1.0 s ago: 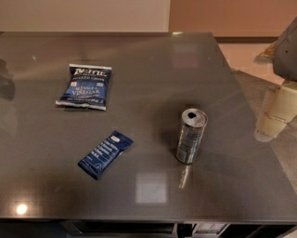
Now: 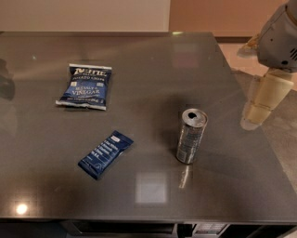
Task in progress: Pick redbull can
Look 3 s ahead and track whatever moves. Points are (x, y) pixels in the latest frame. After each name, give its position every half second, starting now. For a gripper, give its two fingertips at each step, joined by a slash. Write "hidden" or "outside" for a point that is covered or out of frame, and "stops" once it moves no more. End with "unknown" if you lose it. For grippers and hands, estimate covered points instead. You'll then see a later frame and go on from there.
silver Red Bull can: (191, 136) (191, 136) (191, 136) (191, 136) (189, 134) (186, 124) (186, 111)
robot gripper: (238, 53)/(247, 127) (211, 66)/(224, 135) (195, 82)/(213, 149) (190, 93)/(208, 151) (185, 111)/(196, 139) (184, 101)/(193, 127) (187, 86)/(194, 112)

